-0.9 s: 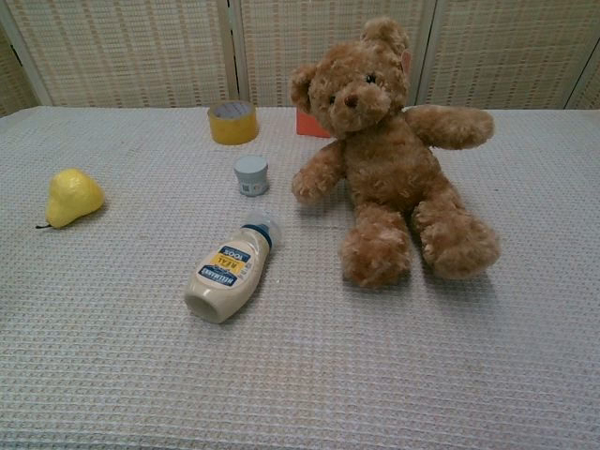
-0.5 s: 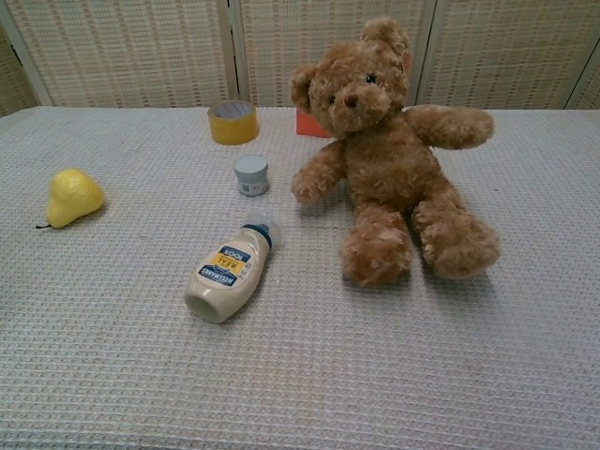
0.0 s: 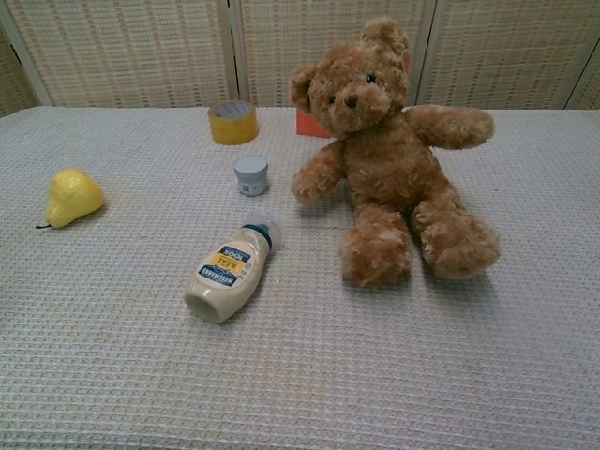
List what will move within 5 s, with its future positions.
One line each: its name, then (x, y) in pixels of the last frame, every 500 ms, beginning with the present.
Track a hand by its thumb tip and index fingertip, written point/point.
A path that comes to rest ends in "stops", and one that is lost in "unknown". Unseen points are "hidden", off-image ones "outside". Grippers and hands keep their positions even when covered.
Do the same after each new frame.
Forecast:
brown teddy bear: (391, 157) (391, 157) (391, 157) (391, 157) (391, 157) (391, 157) (402, 157) (412, 157) (413, 157) (415, 156) (420, 157)
right robot hand: outside (557, 182)/(540, 120) (492, 163)/(481, 112) (480, 151)/(474, 106) (471, 154)/(469, 110) (466, 147)/(470, 114) (480, 141)/(488, 112) (492, 149)/(499, 118) (493, 152)/(501, 120) (495, 145)/(503, 114) (494, 165)/(501, 134)

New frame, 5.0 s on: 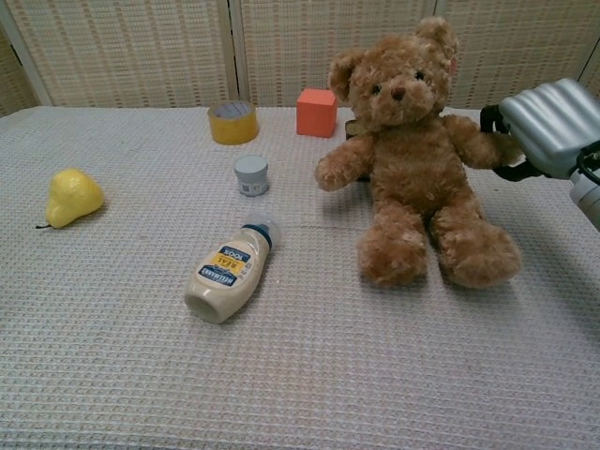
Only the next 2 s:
right robot hand: (494, 165)/(501, 134) (495, 137)/(502, 105) (499, 151)/(505, 119) (504, 136)/(505, 90) (509, 168)/(487, 73)

